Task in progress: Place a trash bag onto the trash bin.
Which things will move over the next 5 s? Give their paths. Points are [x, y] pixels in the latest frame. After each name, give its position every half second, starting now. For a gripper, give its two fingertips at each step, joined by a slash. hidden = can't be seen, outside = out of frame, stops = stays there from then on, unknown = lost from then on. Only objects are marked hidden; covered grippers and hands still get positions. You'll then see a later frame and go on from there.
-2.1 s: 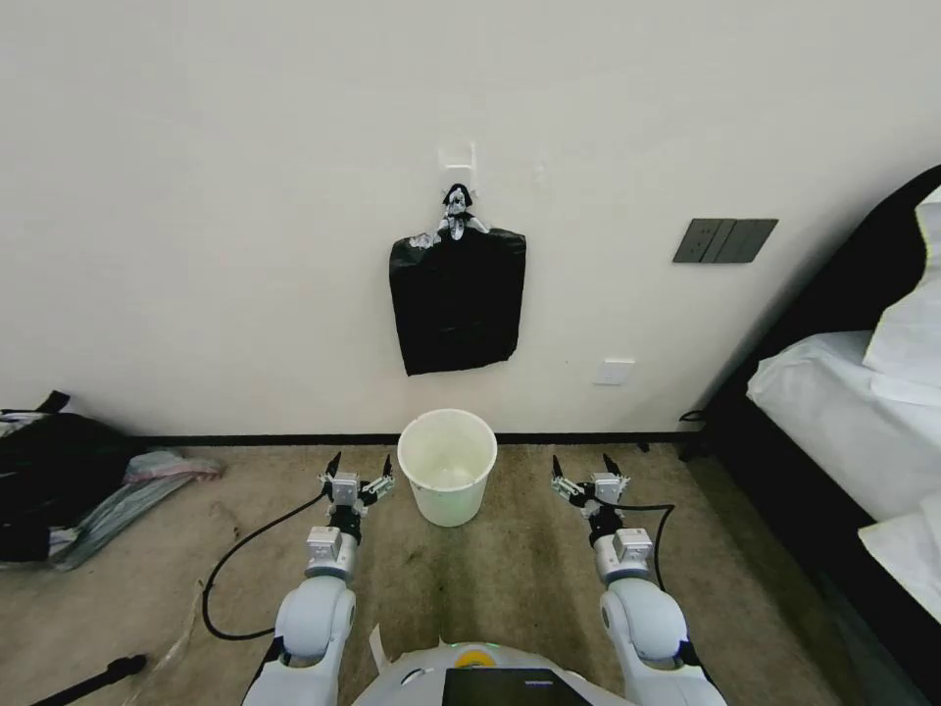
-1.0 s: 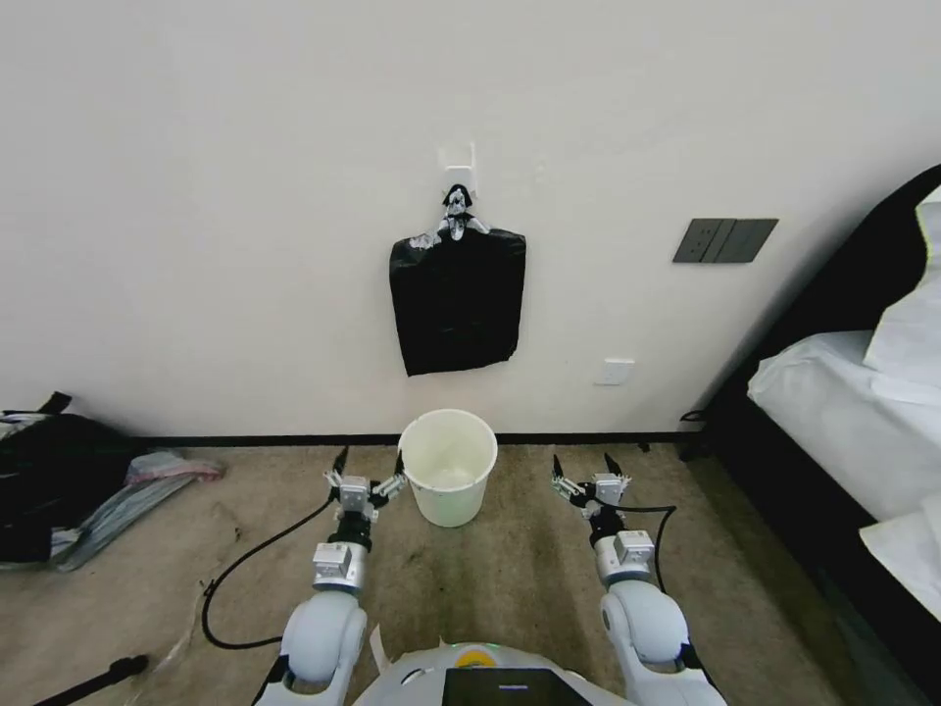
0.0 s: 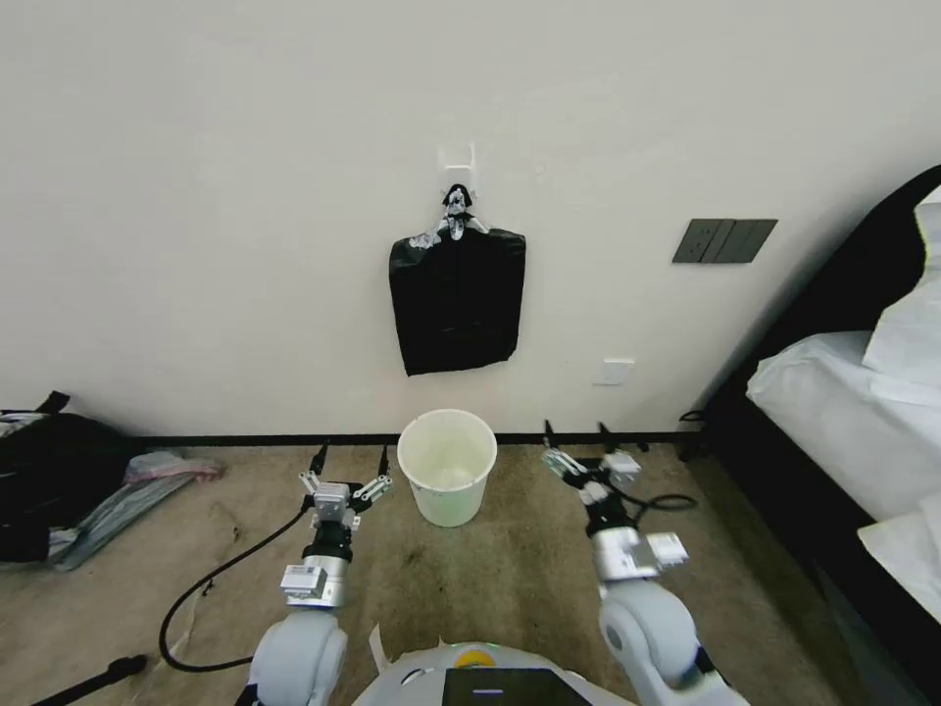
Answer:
robot's left gripper: [327, 443]/[385, 447] [312, 453]/[370, 454] [308, 456]/[366, 457] [300, 454]/[360, 454] [297, 453]/[358, 454] [296, 451]/[358, 452] [294, 450]/[356, 451] stops
robot's right gripper: [598, 423]/[547, 421] [493, 342]/[468, 322] [469, 280]/[459, 241] [472, 258]/[463, 218] [464, 239]/[454, 208] [460, 223]/[457, 215] [457, 221]/[457, 221] [457, 231]/[452, 217] [462, 239]/[449, 207] [459, 229]/[446, 196] [452, 217]/[448, 205]

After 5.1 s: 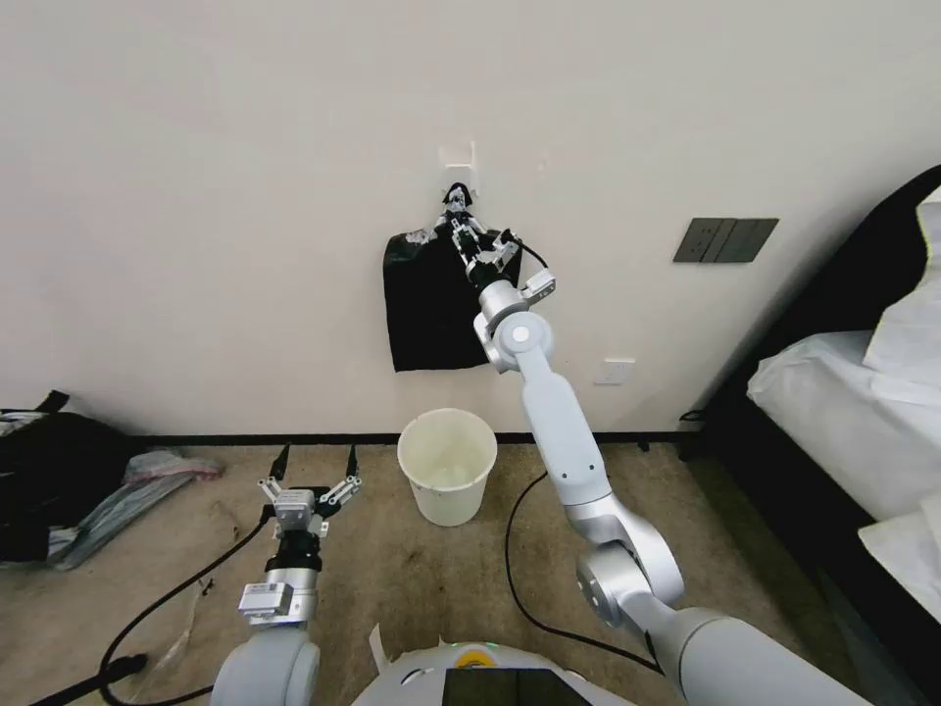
robot's left gripper: [289, 446]/[353, 445] [291, 446]/[355, 446] [303, 442]/[365, 442] [311, 441]/[372, 442] [319, 442]/[379, 444] [322, 441]/[382, 443] [322, 441]/[383, 444] [335, 423]/[396, 434] [364, 380]/[421, 408] [415, 298]/[455, 341] [438, 301]/[462, 332]
robot's right gripper: [451, 215]/[449, 208] [440, 225]/[440, 225] [430, 279]/[430, 279] [459, 328]/[459, 328] [468, 368]/[468, 368] [477, 405]/[477, 405] [476, 428]/[476, 428] [492, 405]/[486, 407] [520, 362]/[485, 378] [559, 353]/[506, 372] [566, 349]/[512, 366]

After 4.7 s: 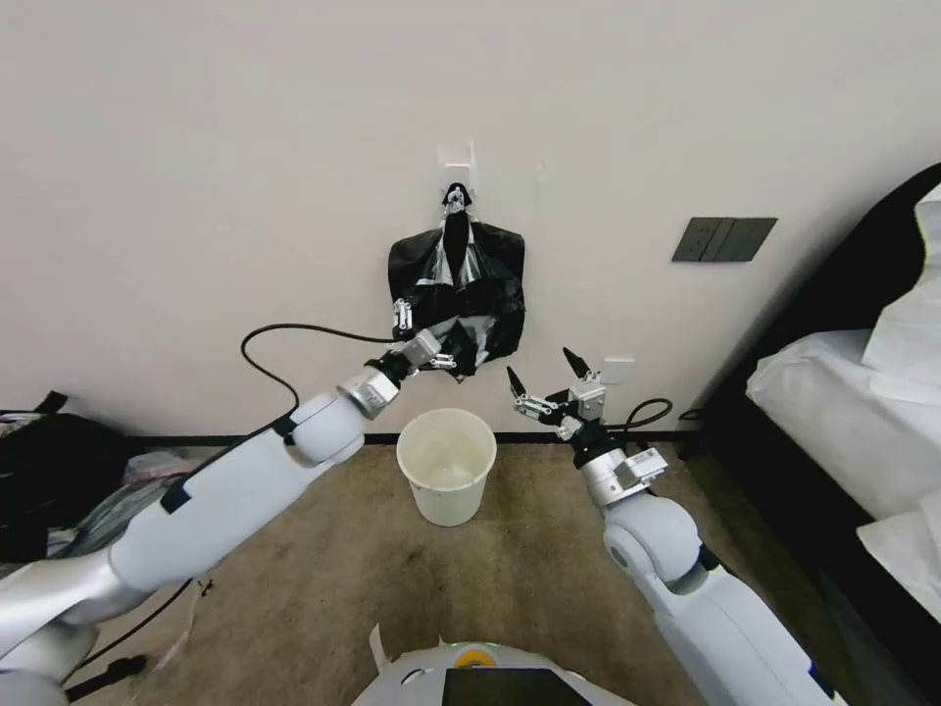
black trash bag: [457, 297] [459, 297] [455, 297] [453, 297] [453, 297] [454, 298] [454, 298] [457, 312] [458, 359] [449, 381] [447, 394]
robot's left gripper: [432, 291]/[467, 335] [436, 307]/[453, 330] [421, 305]/[421, 306] [416, 300]/[416, 300] [418, 296]/[419, 296] [421, 296]/[422, 296] [419, 297]/[419, 297] [407, 312]/[407, 312] [396, 339]/[396, 339] [386, 316]/[386, 316] [396, 325]/[396, 325]
robot's right gripper: [565, 350]/[510, 368] [566, 347]/[512, 364] [559, 347]/[506, 365] [511, 310]/[460, 334] [477, 293]/[436, 321] [473, 301]/[456, 312] [476, 304]/[476, 304] [500, 304]/[500, 304] [496, 327]/[496, 327] [467, 320]/[467, 320] [462, 330]/[462, 329]

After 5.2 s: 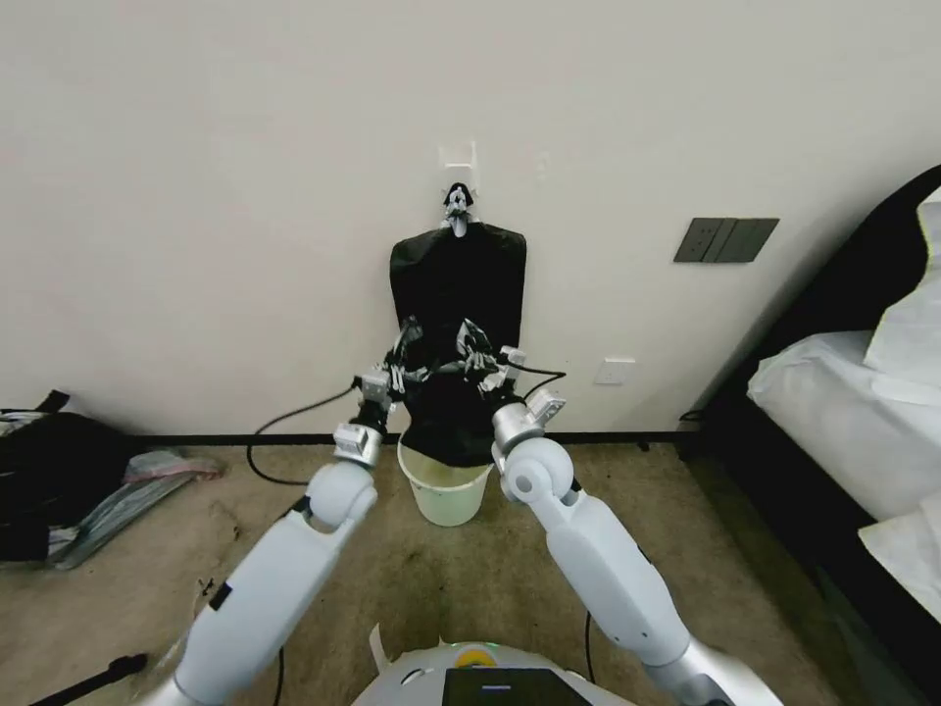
black trash bag: [448, 397] [445, 421] [449, 437] [446, 447] [443, 456] [441, 465] stops
robot's left gripper: [400, 343]/[400, 343] [390, 385]/[390, 385] [399, 432]/[399, 432] [390, 452]/[390, 452] [382, 476]/[382, 476] [384, 476]/[384, 476] [381, 472]/[394, 474] [352, 473]/[392, 477] [334, 473]/[384, 481] [294, 468]/[355, 467] [269, 478]/[335, 478]
robot's right gripper: [468, 337]/[468, 337] [472, 384]/[471, 384] [490, 429]/[489, 429] [492, 458]/[492, 458] [499, 479]/[499, 479] [491, 479]/[491, 479] [496, 482]/[485, 479] [520, 494]/[486, 490] [531, 489]/[486, 491] [541, 415]/[498, 431] [488, 386]/[457, 401]

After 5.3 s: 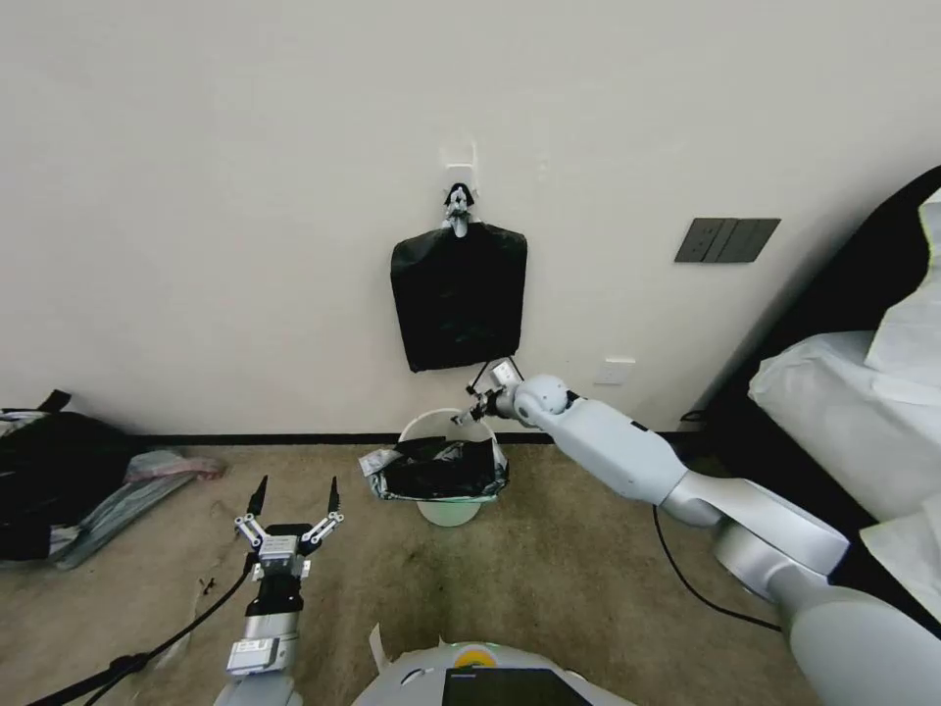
black trash bag: [437, 471] [435, 470] [432, 470] [434, 468] [450, 462] [463, 452] [462, 459] [454, 480] [455, 488] stops
pale green trash bin: [447, 465] [446, 465] [446, 465] [450, 464] [471, 458] [488, 453] [490, 468] [482, 487] [483, 493] stops
robot's left gripper: [266, 478]/[334, 478] [260, 476]/[328, 472] [259, 473]/[327, 468] [258, 472]/[327, 466] [263, 467]/[331, 461] [275, 455]/[341, 451] [271, 450]/[338, 447] [272, 453]/[339, 449] [273, 454]/[341, 450] [280, 458]/[347, 455] [300, 482]/[362, 480]
robot's right gripper: [477, 400]/[451, 419] [476, 413]/[455, 430] [475, 422]/[467, 428] [473, 426]/[471, 428] [496, 412]/[494, 413] [526, 427]/[524, 427] [535, 453]/[533, 453] [530, 477]/[528, 476] [528, 487]/[525, 485] [558, 483]/[532, 472] [535, 431]/[489, 448]

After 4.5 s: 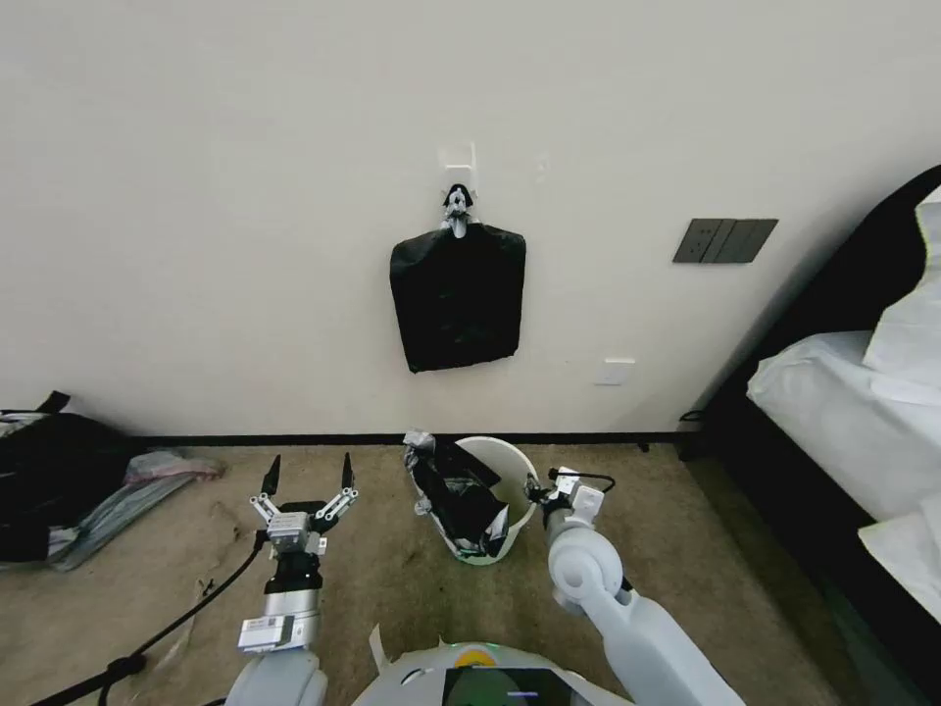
robot's left gripper: [280, 458]/[347, 455] [300, 482]/[362, 480] [316, 492]/[376, 492] [325, 488]/[384, 488] [354, 488]/[409, 491] [398, 500]/[444, 496] [415, 488]/[456, 477] [417, 496]/[457, 482] [429, 496]/[456, 486] [434, 494]/[439, 491] [425, 486]/[426, 486]
robot's right gripper: [558, 483]/[532, 472] [535, 431]/[489, 448] [464, 462]/[429, 496] [460, 466]/[441, 484] [455, 469]/[455, 469] [457, 466]/[457, 466] [465, 464]/[465, 464] [466, 463]/[466, 463] [470, 463]/[470, 463] [472, 465]/[472, 465] [478, 453]/[478, 453]

